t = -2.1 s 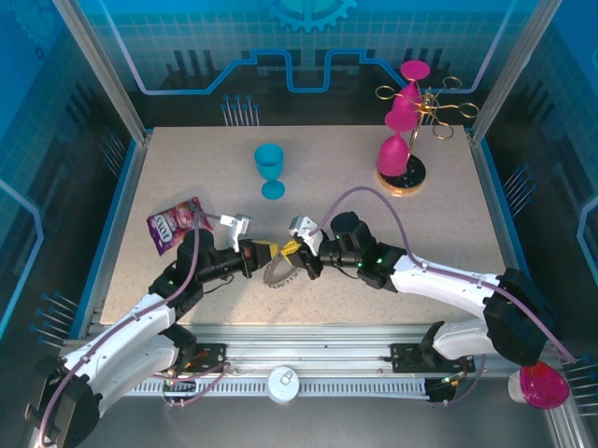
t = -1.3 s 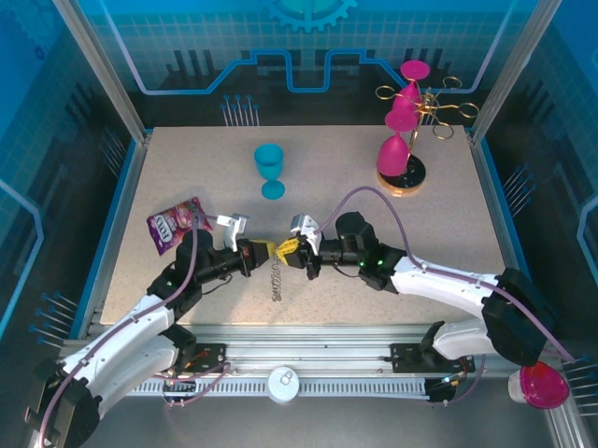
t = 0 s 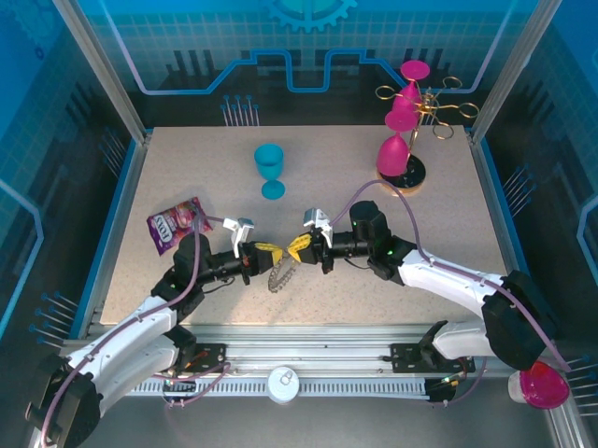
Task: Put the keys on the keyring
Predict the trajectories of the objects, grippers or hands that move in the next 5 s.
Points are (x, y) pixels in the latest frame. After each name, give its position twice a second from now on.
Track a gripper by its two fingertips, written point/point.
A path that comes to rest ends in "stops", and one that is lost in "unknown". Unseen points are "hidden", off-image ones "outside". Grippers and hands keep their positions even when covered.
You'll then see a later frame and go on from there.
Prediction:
large metal keyring with clips: (283, 271) (291, 270) (291, 269) (288, 268) (284, 268) (286, 269) (288, 270) (289, 272) (284, 279) (293, 276) (297, 274)
robot's right gripper: (290, 250)/(290, 249) (289, 250)/(290, 249) (289, 252)/(289, 251) (289, 253)/(289, 252) (288, 253)/(288, 253) (288, 253)/(288, 252) (288, 254)/(288, 254) (286, 256)/(286, 256) (282, 259)/(282, 258) (293, 257)/(293, 256) (297, 256)/(297, 255)

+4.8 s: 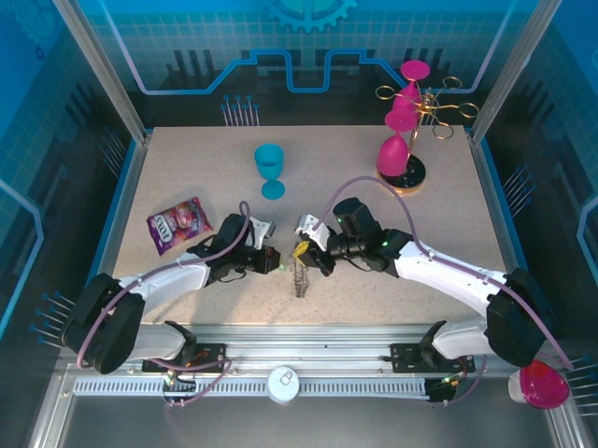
robot's left gripper: (280, 259)/(280, 259) (267, 247)/(281, 252) (273, 246)/(280, 260) (286, 251)/(290, 264) (292, 263)/(292, 263) (290, 262)/(290, 263) (290, 261)/(290, 261) (291, 266)/(291, 266) (291, 265)/(291, 266) (289, 253)/(291, 267) (287, 253)/(291, 268)
robot's right gripper: (296, 255)/(296, 255) (298, 254)/(299, 253) (297, 258)/(297, 257) (296, 261)/(296, 260) (293, 262)/(293, 261) (306, 261)/(310, 242) (304, 268)/(305, 254) (297, 268)/(297, 259) (295, 268)/(294, 263) (296, 265)/(296, 265) (296, 263)/(296, 263)

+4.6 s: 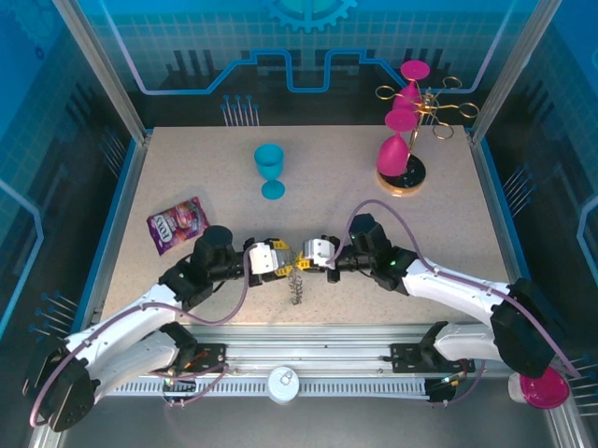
robot's left gripper: (288, 250)/(291, 266) (288, 253)/(291, 267) (291, 258)/(292, 264) (290, 264)/(290, 264) (289, 266)/(289, 266) (289, 266)/(289, 267) (286, 259)/(288, 269) (288, 261)/(289, 268) (287, 266)/(287, 266) stops

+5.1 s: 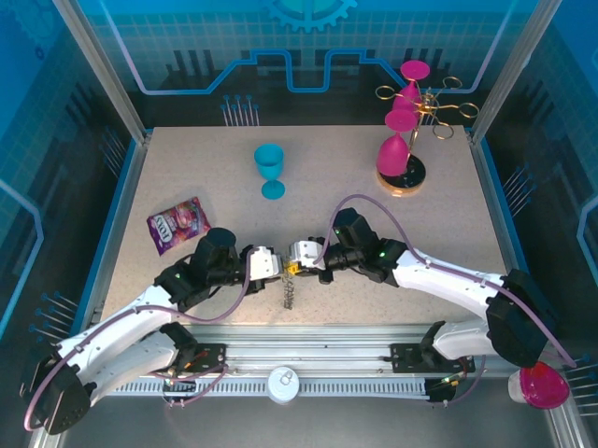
large metal keyring with clips: (288, 282) (276, 278) (264, 274) (243, 262) (239, 265) (237, 263) (240, 264) (243, 266) (242, 265) (249, 269) (254, 272)
key with green tag: (286, 268) (283, 266) (280, 264) (278, 262) (278, 262) (277, 262) (274, 262) (273, 262) (280, 266) (303, 276) (317, 282)
robot's left gripper: (285, 268)/(285, 270) (285, 271)/(285, 271) (278, 267)/(278, 268) (238, 253)/(238, 253) (230, 251)/(230, 251) (231, 253)/(231, 253) (232, 253)/(232, 253) (232, 253)/(232, 254) (234, 254)/(234, 254) (244, 258)/(244, 258) (246, 259)/(246, 259)
robot's right gripper: (289, 268)/(289, 268) (288, 270)/(287, 270) (302, 252)/(307, 236) (288, 239)/(298, 233) (279, 257)/(290, 256) (273, 256)/(282, 259) (270, 256)/(277, 258) (272, 256)/(273, 257) (283, 255)/(284, 255) (320, 274)/(320, 274) (312, 275)/(313, 274)

